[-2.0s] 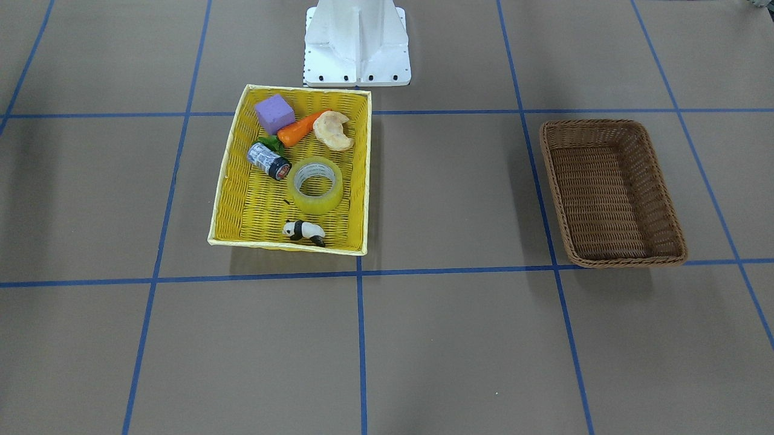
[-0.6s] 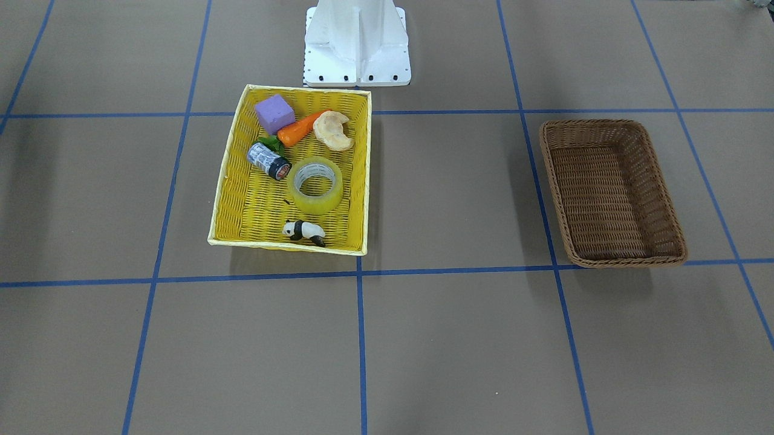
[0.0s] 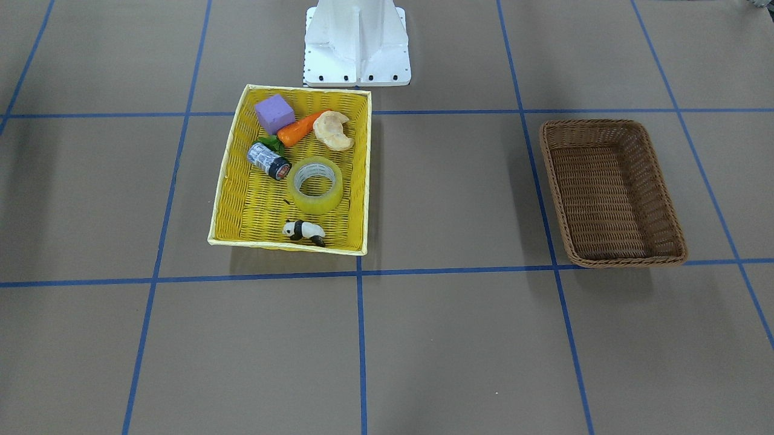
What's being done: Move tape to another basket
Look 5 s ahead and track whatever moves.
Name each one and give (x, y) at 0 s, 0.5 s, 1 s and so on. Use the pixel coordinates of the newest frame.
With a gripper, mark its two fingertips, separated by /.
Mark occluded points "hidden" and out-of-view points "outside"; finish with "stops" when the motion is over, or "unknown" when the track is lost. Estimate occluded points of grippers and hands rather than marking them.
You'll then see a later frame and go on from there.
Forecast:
yellow tape roll: (316, 185) (316, 185) (316, 185) (316, 185) (316, 185) (316, 185) (316, 185) (316, 185) (316, 185) (324, 179) (334, 173)
robot's right gripper: outside outside outside (103, 196)/(49, 212) (229, 179)/(181, 198) (293, 186)/(250, 204) (304, 188)/(264, 207) (306, 185)/(270, 202) (308, 183)/(274, 200) (300, 189)/(289, 194) (306, 182)/(296, 187)

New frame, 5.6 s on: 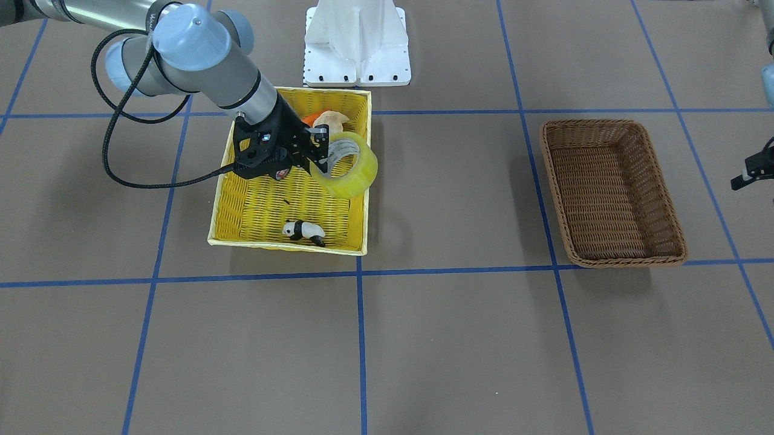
yellow tape roll: (345, 166) (362, 155) (379, 144) (390, 134) (395, 124) (399, 113) (405, 99) (411, 86) (414, 79) stops
robot's left gripper: (772, 204)/(733, 187) (684, 222)/(648, 203) (603, 228)/(570, 214) (552, 227)/(525, 209) (506, 177)/(498, 166) (457, 132)/(467, 118) (447, 112)/(462, 97) (440, 105)/(455, 91) (430, 90)/(444, 79) (426, 81)/(441, 73) (424, 78)/(438, 70)
robot's right gripper: (325, 171)/(316, 174) (345, 158)/(336, 161) (364, 149)/(357, 153) (375, 149)/(368, 154) (380, 142)/(374, 147) (386, 123)/(382, 128) (387, 118)/(384, 122) (403, 95)/(400, 100) (404, 87)/(401, 91) (404, 88)/(400, 93) (410, 81)/(406, 85)

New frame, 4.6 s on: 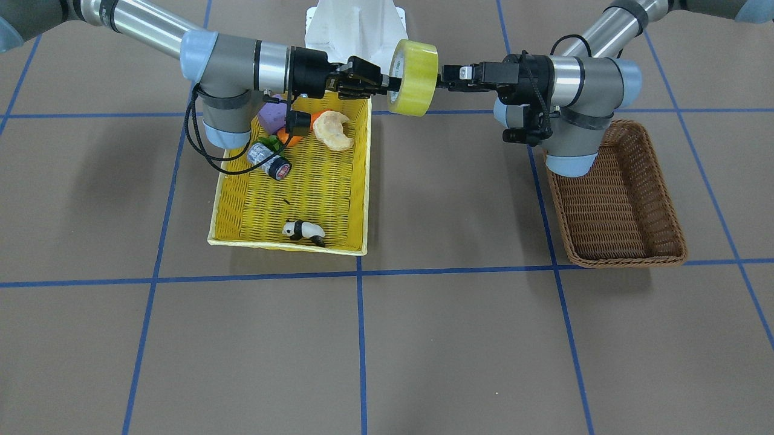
yellow tape roll: (414, 79) (416, 78) (418, 77) (433, 92) (462, 124) (502, 155) (578, 186) (654, 216) (658, 217) (638, 209) (622, 203)
robot's left gripper: (426, 80)/(441, 72) (424, 77)/(438, 70) (422, 75)/(428, 72) (426, 76)/(430, 74) (446, 91)/(450, 87) (504, 160)/(506, 153) (595, 230)/(593, 226) (654, 227)/(646, 226) (642, 206)/(633, 206) (609, 201)/(600, 202) (607, 202)/(598, 203)
robot's right gripper: (404, 88)/(401, 92) (410, 80)/(407, 84) (412, 77)/(408, 82) (406, 71)/(395, 87) (359, 94)/(350, 116) (267, 151)/(254, 180) (141, 207)/(114, 233) (40, 241)/outside outside outside outside

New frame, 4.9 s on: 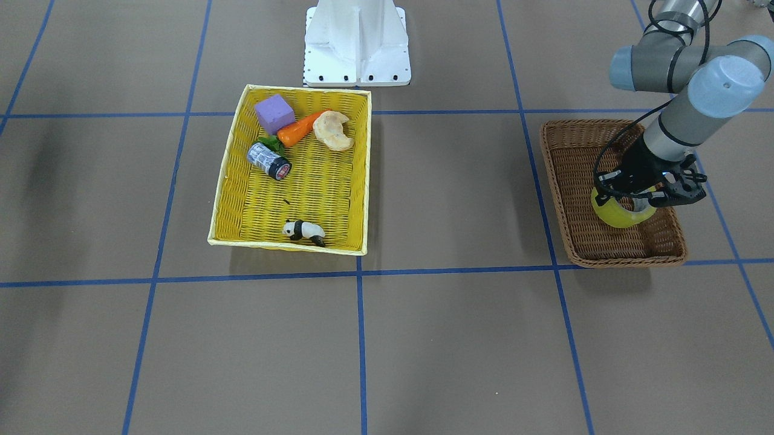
robot's left gripper: (608, 202)/(599, 203) (604, 202)/(595, 203) (605, 206)/(591, 207) (616, 198)/(587, 198) (705, 192)/(658, 185) outside/(769, 186) outside outside stops

